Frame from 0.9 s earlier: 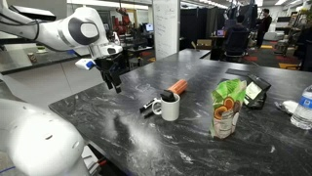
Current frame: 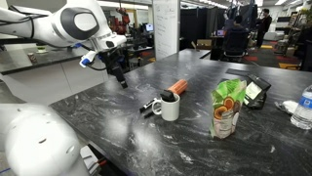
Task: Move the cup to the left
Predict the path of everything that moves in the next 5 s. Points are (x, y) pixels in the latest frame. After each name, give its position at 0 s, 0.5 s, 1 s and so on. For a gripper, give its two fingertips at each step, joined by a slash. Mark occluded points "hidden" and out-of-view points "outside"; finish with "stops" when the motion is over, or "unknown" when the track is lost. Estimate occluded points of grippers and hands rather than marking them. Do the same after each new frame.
white mug: (169, 107) (169, 107) (169, 107) (169, 107) (169, 107) (168, 104) (164, 99) (158, 95) (152, 90) (147, 86) (146, 84)
black rectangular block: (168, 98) (168, 98) (168, 98) (168, 98) (168, 98) (169, 94) (167, 89) (162, 85) (154, 80) (148, 77) (146, 76)
gripper: (126, 86)/(123, 79) (145, 91)/(146, 82) (151, 101)/(154, 91) (153, 108)/(154, 98) (155, 110)/(154, 105) (157, 107)/(156, 105) (154, 98)/(154, 96) (151, 93)/(151, 92) (142, 89)/(142, 88) (141, 85)/(139, 85) (139, 83)/(138, 83)

